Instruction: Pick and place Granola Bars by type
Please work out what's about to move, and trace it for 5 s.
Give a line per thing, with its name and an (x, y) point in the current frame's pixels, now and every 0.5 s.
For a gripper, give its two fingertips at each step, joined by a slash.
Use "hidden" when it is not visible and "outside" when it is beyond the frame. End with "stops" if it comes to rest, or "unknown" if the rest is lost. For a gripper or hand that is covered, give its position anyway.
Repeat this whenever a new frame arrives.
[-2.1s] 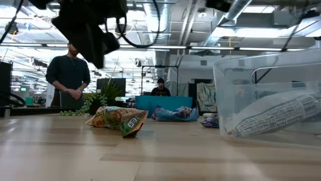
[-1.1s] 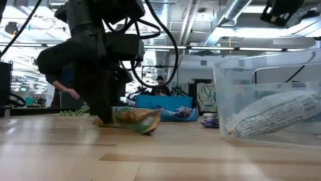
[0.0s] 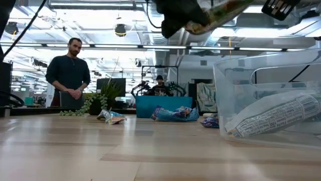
green and orange granola bar: (221, 14) (241, 31) (249, 58) (248, 82) (248, 86) stops
white and orange granola bar: (111, 117) (111, 117) (111, 117) (111, 117) (111, 117) (111, 117) (115, 111) (119, 105) (142, 70) (191, 8) (240, 5)
robot's left gripper: (204, 26)/(205, 22) (226, 17)/(227, 13) (227, 20)/(230, 5) (172, 36)/(176, 27) (100, 82)/(118, 74) (94, 101)/(113, 94) (98, 122)/(116, 116) (110, 119)/(113, 118) (145, 60)/(145, 60) (190, 7)/(190, 6) (237, 3)/(237, 3)
robot's right gripper: outside outside/(279, 1) outside/(277, 2) outside/(274, 4) (271, 4)/(265, 14) (259, 20)/(254, 28) (257, 18)/(252, 26) (256, 17)/(251, 25) (260, 15)/(254, 23) (257, 12)/(252, 21) (248, 23)/(246, 30)

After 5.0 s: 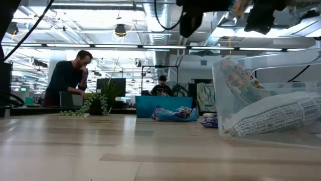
white and orange granola bar: (240, 5) (268, 53) (290, 91) stops
small blue granola bar: (185, 113) (185, 113) (185, 113) (185, 113) (185, 113) (185, 113) (185, 113) (185, 113) (178, 104) (163, 81) (156, 31)
robot's left gripper: (237, 3)/(237, 3) (238, 23)/(242, 13) (216, 6)/outside (173, 13)/(177, 4) (139, 30)/(143, 21) (122, 24)/(125, 13) (110, 27)/(112, 17) (104, 29)/(103, 19) (104, 29)/(103, 19) (104, 31)/(104, 22) (123, 25)/(127, 14)
robot's right gripper: (248, 23)/(246, 30) (248, 16)/(245, 24) (244, 22)/(241, 29) (214, 51)/(210, 54) (189, 77)/(186, 79) (173, 94)/(182, 97) (172, 94)/(186, 97) (177, 104)/(193, 106) (178, 113)/(190, 114) (164, 91)/(166, 91) (155, 22)/(156, 23)

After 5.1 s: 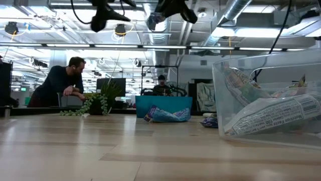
small blue granola bar: (155, 20) (151, 16) (148, 14) (149, 13) (117, 8) hidden hidden hidden hidden hidden hidden
robot's left gripper: (130, 21)/(134, 8) (145, 23)/(149, 6) (145, 21)/(149, 8) (147, 16)/(148, 12) (130, 21)/(130, 16) outside outside outside (85, 26)/(87, 11) (144, 64)/(149, 55) (158, 99)/(164, 97)
robot's right gripper: (154, 19)/(156, 21) (151, 16)/(152, 17) (147, 12)/(148, 14) (146, 11)/(148, 15) outside/(172, 6) outside/(212, 9) outside/(210, 3) outside/(214, 2) (231, 6)/(223, 17) (243, 42)/(238, 50) (240, 41)/(235, 49)

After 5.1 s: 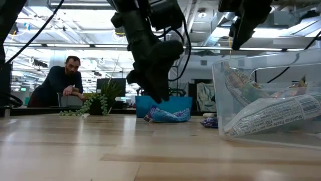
light blue granola bar: (168, 115) (165, 115) (160, 111) (132, 79) (64, 21) hidden hidden hidden hidden hidden hidden
robot's left gripper: (160, 101)/(166, 99) (156, 117)/(162, 116) (155, 117)/(156, 117) (133, 79)/(133, 79) (20, 5)/(20, 3) outside outside outside (112, 23)/(117, 15) (138, 32)/(143, 25) (145, 44)/(147, 36)
robot's right gripper: (239, 40)/(234, 48) (234, 38)/(230, 46) (232, 36)/(228, 44) (223, 12)/(218, 21) outside outside outside outside/(205, 1) (227, 55)/(225, 62) (221, 91)/(226, 96) (214, 92)/(225, 99)

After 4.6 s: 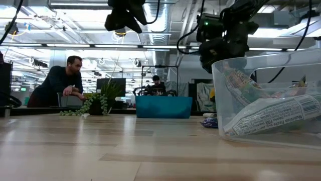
purple granola bar: (213, 122) (213, 122) (213, 122) (214, 121) (201, 111) (170, 69) (153, 47) (150, 45) (133, 46) (80, 36) hidden
robot's left gripper: (141, 32)/(145, 25) (144, 46)/(146, 38) (135, 44)/(136, 36) (134, 42)/(134, 33) (134, 41)/(134, 33) (131, 52)/(134, 45) (147, 48)/(151, 34) (152, 43)/(153, 38) (148, 47)/(148, 46) (94, 20)/(94, 20) outside
robot's right gripper: (220, 94)/(226, 98) (215, 92)/(228, 100) (216, 100)/(232, 106) (211, 118)/(226, 123) (199, 110)/(200, 111) (168, 71)/(168, 71) (152, 44)/(152, 44) (150, 41)/(150, 41) (150, 35)/(151, 39) outside/(181, 6) outside

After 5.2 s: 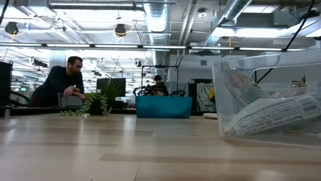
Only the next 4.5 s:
robot's left gripper: outside outside outside (72, 19)/(75, 11) (90, 32)/(95, 25) (97, 31)/(103, 24) (99, 29)/(105, 22) (102, 26)/(108, 19) (103, 26)/(108, 19) (104, 29)/(105, 20)
robot's right gripper: outside outside outside outside outside/(262, 3) outside outside/(263, 3) (267, 3)/(259, 13) (257, 39)/(252, 45) (255, 41)/(251, 47)

